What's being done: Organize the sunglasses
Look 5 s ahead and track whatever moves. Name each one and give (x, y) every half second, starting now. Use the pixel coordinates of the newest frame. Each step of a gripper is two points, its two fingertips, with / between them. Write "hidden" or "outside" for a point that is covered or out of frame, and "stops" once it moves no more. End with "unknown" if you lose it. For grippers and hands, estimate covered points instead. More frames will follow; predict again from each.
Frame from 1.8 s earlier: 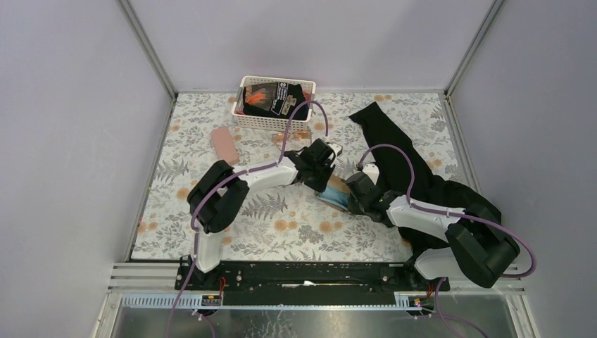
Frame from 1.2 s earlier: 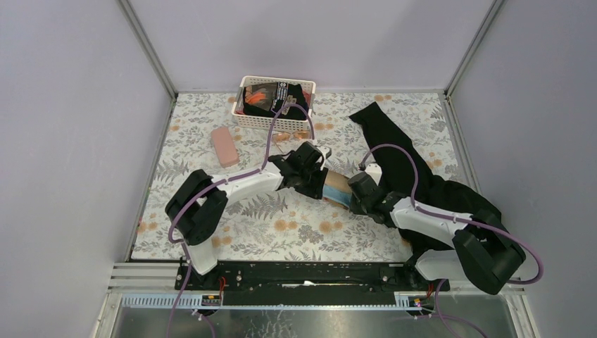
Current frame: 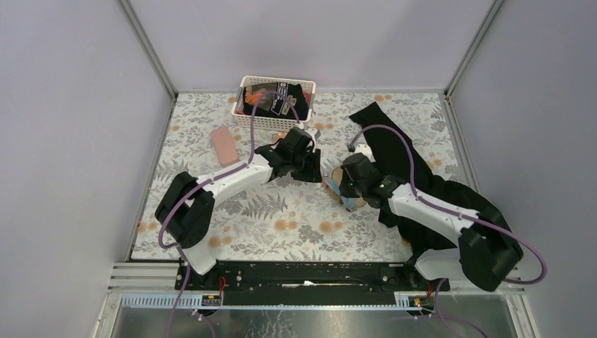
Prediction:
orange sunglasses: (292, 142) (292, 142) (292, 142) (292, 142) (292, 142) (292, 142) (292, 142) (292, 142) (294, 144) (305, 158) (301, 194)
robot's left gripper: (313, 178)/(320, 179) (293, 178)/(301, 178) (292, 183)/(299, 182) (291, 180)/(299, 179) (277, 169)/(285, 167) (275, 181)/(282, 178) (272, 179)/(280, 177) (275, 157)/(284, 152) (280, 154)/(280, 154) (290, 163)/(290, 163) (280, 193)/(282, 194)
robot's right gripper: (341, 187)/(341, 187) (330, 183)/(330, 183) (328, 174)/(328, 174) (353, 164)/(354, 164) (364, 168)/(367, 168) (362, 176)/(366, 177) (358, 179)/(361, 180) (356, 177)/(361, 178) (357, 175)/(362, 176) (351, 174)/(357, 176) (337, 172)/(346, 173)

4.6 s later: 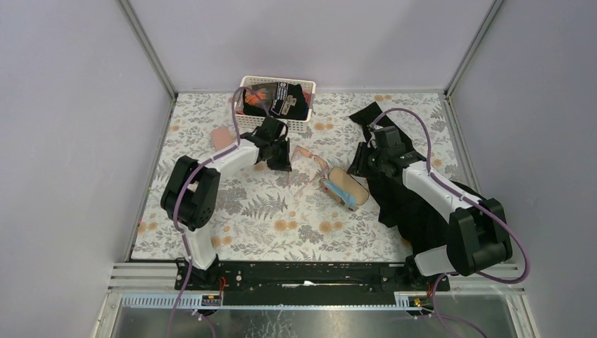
orange sunglasses: (309, 163) (300, 197) (298, 197) (299, 197) (299, 198) (299, 200) (299, 201) (302, 199) stops
robot's left gripper: (290, 169)/(290, 169) (277, 193)/(281, 195) (271, 187)/(275, 187) (270, 200)/(272, 200) (274, 204)/(275, 203) (284, 205)/(285, 205) (296, 206)/(297, 206) (284, 205)/(285, 205) (265, 194)/(266, 193) (262, 195)/(264, 194) (267, 195)/(269, 194)
robot's right gripper: (348, 172)/(354, 173) (329, 175)/(338, 176) (303, 185)/(312, 184) (304, 191)/(311, 190) (304, 192)/(309, 191) (304, 195)/(304, 195) (303, 196)/(303, 196) (309, 195)/(310, 195) (305, 194)/(317, 193) (302, 195)/(316, 194) (308, 188)/(320, 185)

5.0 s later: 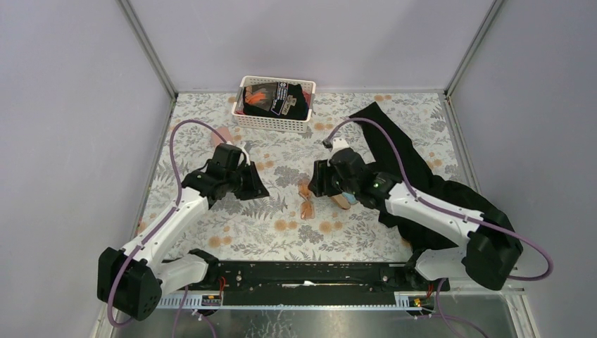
orange sunglasses: (306, 200) (304, 205) (303, 210) (302, 213) stops
robot's left gripper: (267, 194)/(269, 194) (272, 196)/(274, 196) (274, 197)/(276, 197) (274, 194)/(276, 193) (274, 194)/(276, 193) (276, 196)/(279, 195) (307, 210)/(309, 210) (308, 208)/(312, 209) (303, 206)/(306, 206) (302, 213)/(303, 213) (304, 209)/(310, 211)
robot's right gripper: (309, 187)/(320, 184) (301, 200)/(308, 195) (294, 199)/(294, 199) (289, 198)/(289, 198) (298, 207)/(299, 207) (303, 190)/(313, 190) (338, 182)/(344, 184) stops

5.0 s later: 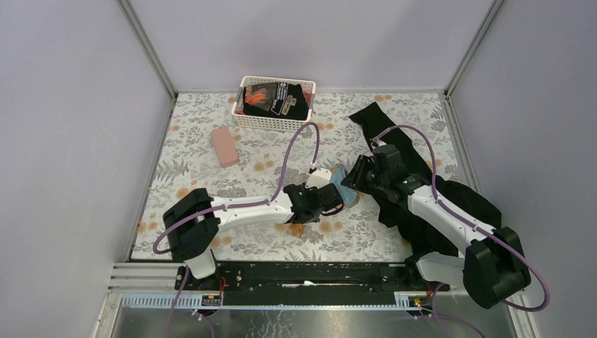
orange sunglasses: (301, 216) (301, 216) (302, 217) (306, 218) (306, 219) (314, 229) (323, 227) stops
robot's left gripper: (304, 209)/(311, 211) (303, 212)/(306, 213) (301, 213)/(303, 214) (304, 212)/(304, 212) (307, 215)/(307, 215) (311, 227)/(311, 227) (306, 219)/(312, 219) (283, 197)/(291, 196) (272, 195)/(280, 194) stops
robot's right gripper: (342, 182)/(348, 184) (342, 182)/(348, 184) (342, 182)/(348, 184) (342, 183)/(347, 185) (331, 181)/(340, 184) (325, 191)/(336, 191) (327, 191)/(338, 190) (317, 208)/(331, 207) (317, 215)/(332, 214) (320, 223)/(334, 224) (316, 224)/(326, 225)

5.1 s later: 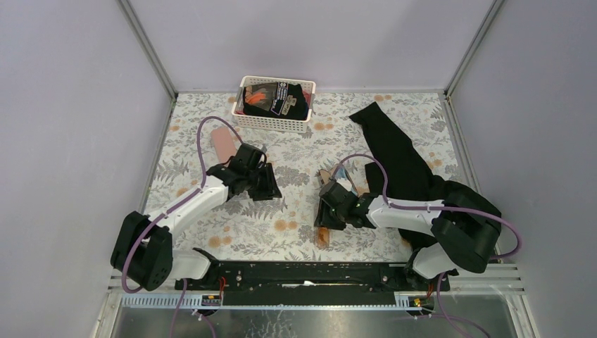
orange sunglasses: (323, 227) (322, 227) (320, 226) (319, 224) (319, 226) (321, 229) (323, 229) (324, 222) (326, 211) hidden hidden
robot's left gripper: (273, 197)/(281, 195) (275, 198)/(282, 196) (276, 198)/(283, 196) (275, 201)/(282, 199) (274, 203)/(281, 202) (274, 204)/(281, 203) (273, 203)/(281, 201) (273, 203)/(280, 201) (275, 201)/(283, 199) (299, 192)/(306, 190) (308, 194)/(315, 192)
robot's right gripper: (315, 224)/(324, 225) (315, 223)/(324, 224) (311, 232)/(329, 232) (302, 224)/(318, 219) (310, 229)/(323, 224) (322, 233)/(336, 226) (320, 224)/(328, 219) (325, 216)/(325, 216) (326, 204)/(326, 204) (345, 180)/(345, 180) (342, 173)/(342, 173)

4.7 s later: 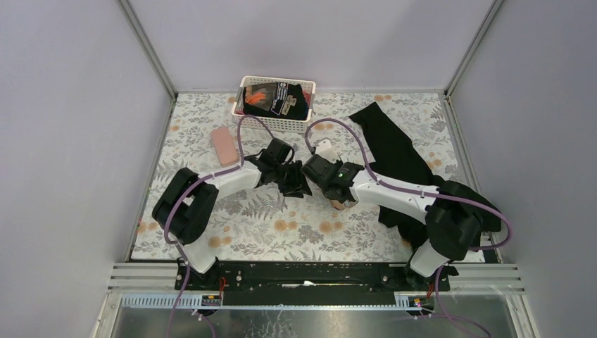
robot's left gripper: (304, 195)/(311, 193) (309, 196)/(316, 193) (312, 194)/(318, 192) (314, 194)/(321, 191) (316, 193)/(323, 191) (321, 191)/(327, 188) (323, 189)/(329, 186) (326, 184)/(333, 182) (330, 180)/(337, 177) stops

